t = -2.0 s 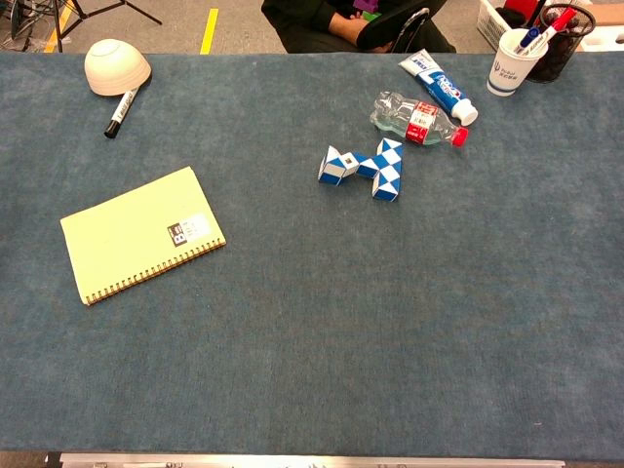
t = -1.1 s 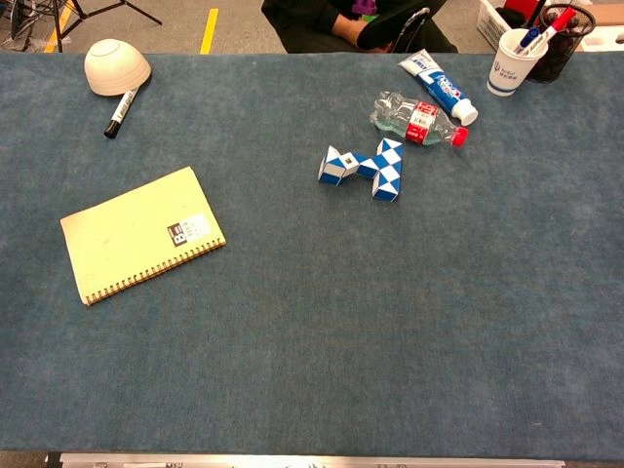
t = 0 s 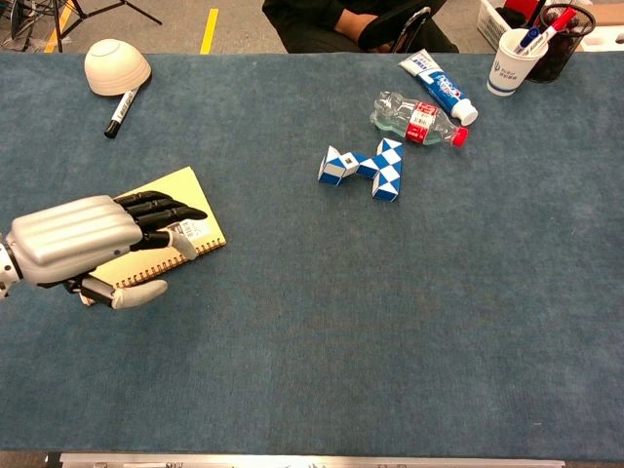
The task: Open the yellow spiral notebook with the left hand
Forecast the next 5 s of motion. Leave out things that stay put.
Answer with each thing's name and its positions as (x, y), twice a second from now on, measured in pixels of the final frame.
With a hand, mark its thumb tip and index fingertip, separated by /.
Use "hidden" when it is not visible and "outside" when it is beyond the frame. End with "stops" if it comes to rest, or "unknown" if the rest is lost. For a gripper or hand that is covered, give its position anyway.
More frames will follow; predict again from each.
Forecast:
yellow spiral notebook: (141, 234) (141, 234) (141, 234) (137, 232) (116, 224) (96, 215) (96, 215) (96, 215) (98, 217) (112, 223) (132, 229)
left robot hand: (165, 285)/(193, 256) (197, 285)/(215, 258) (200, 284)/(213, 258) (197, 278)/(207, 252) (180, 252)/(188, 227) (142, 211)/(147, 186) (70, 192)/(75, 170) (21, 215)/(14, 208) (29, 234)/(23, 229) (44, 253)/(39, 248) (71, 273)/(66, 267)

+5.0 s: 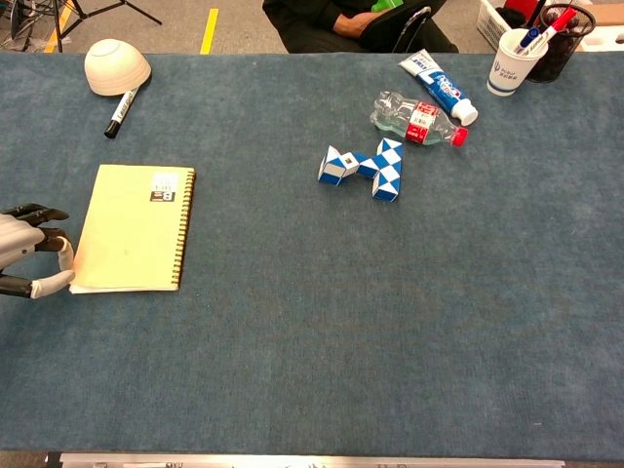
yellow spiral notebook: (134, 229) (148, 230) (151, 232) (151, 232) (151, 232) (151, 232) (151, 232) (156, 230) (172, 225) (192, 216) (198, 214)
left robot hand: (73, 274)/(68, 268) (88, 268)/(88, 259) (26, 231)/(69, 183) (46, 240)/(104, 185) (77, 253)/(138, 202) (94, 255)/(154, 207) (90, 258)/(151, 209) (103, 258)/(163, 209) (122, 251)/(177, 203) (142, 235)/(188, 196) (150, 213)/(181, 209)

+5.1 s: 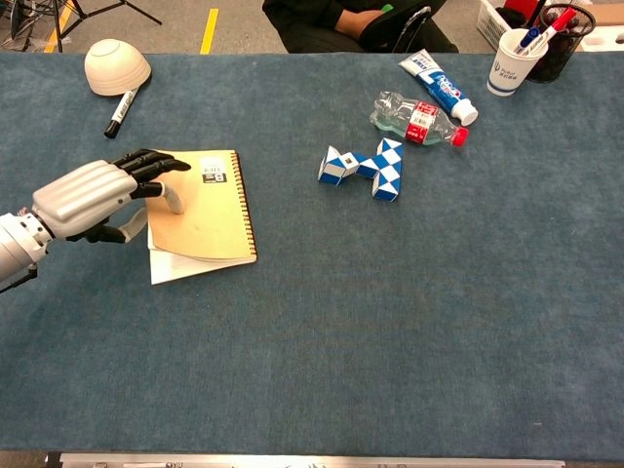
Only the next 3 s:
yellow spiral notebook: (198, 214) (122, 205) (79, 202) (102, 217) (126, 228) stops
left robot hand: (151, 211)/(179, 212) (74, 190)/(101, 195) (62, 194)/(87, 200) (147, 229)/(167, 235) (155, 228)/(205, 208) (28, 186)/(67, 135) outside

